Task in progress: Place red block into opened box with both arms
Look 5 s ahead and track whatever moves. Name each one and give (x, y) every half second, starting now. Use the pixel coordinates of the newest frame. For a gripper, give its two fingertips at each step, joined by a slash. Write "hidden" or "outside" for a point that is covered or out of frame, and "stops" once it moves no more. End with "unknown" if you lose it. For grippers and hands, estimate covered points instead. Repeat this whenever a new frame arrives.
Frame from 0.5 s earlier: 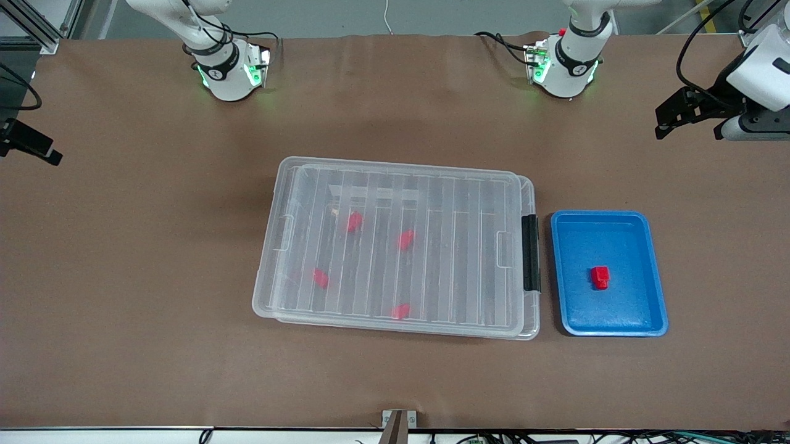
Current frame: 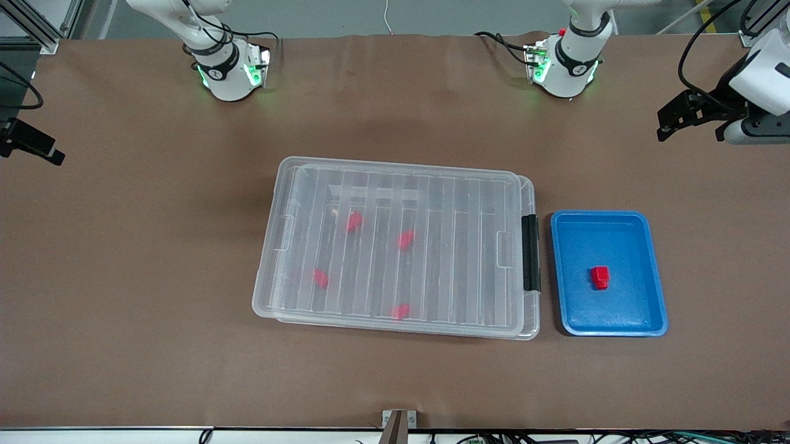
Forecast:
clear plastic lid: (395, 245) (395, 245) (395, 245) (393, 245) (391, 245) (379, 245) (348, 244) (338, 244) (330, 243) (322, 243) (321, 243)
robot's left gripper: (661, 138)/(714, 137) (646, 205)/(691, 203) (599, 266)/(635, 264) (583, 280)/(615, 278) (586, 281)/(613, 279) (599, 282)/(611, 281) (600, 271)/(614, 271) (518, 242)/(533, 241) (472, 237)/(485, 236) (467, 246)/(479, 246) (465, 252)/(477, 251)
robot's right gripper: (13, 154)/(61, 161) (110, 177)/(158, 175) (241, 221)/(283, 221) (250, 234)/(289, 233) (238, 233)/(277, 232) (222, 234)/(261, 232) (187, 236)/(227, 234) (160, 239)/(201, 236) (132, 221)/(177, 220) (75, 180)/(125, 182) (56, 176)/(107, 180)

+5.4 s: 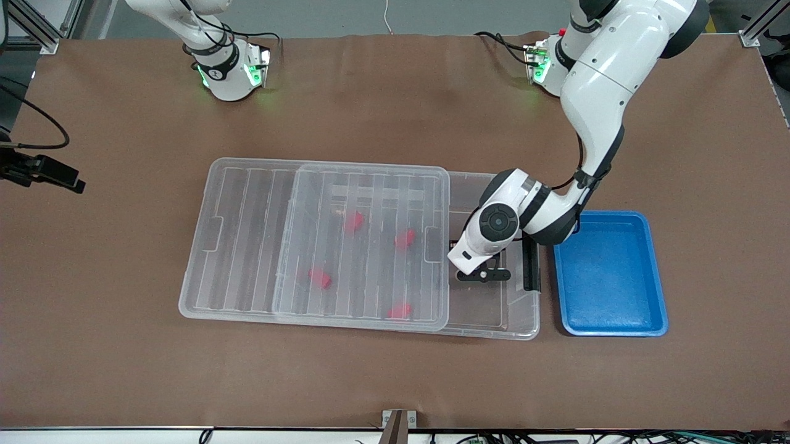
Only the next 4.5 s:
clear plastic lid: (321, 243) (321, 243) (321, 243) (321, 243) (321, 243) (321, 243) (332, 243) (370, 245) (392, 245) (394, 245)
robot's left gripper: (463, 251)/(478, 251) (454, 254)/(488, 253) (466, 248)/(504, 246) (510, 243)/(554, 238) (562, 228)/(611, 217) (608, 207)/(661, 199) (651, 176)/(707, 171) (667, 144)/(721, 142) (661, 139)/(714, 137) (656, 140)/(710, 139)
robot's right gripper: (34, 183)/(83, 188) (26, 178)/(73, 182) (13, 163)/(63, 167) (19, 167)/(69, 171) (88, 208)/(107, 207) (171, 236)/(173, 236) (206, 235)/(208, 235) (240, 232)/(241, 232) (265, 230)/(267, 230) (193, 236)/(217, 233)

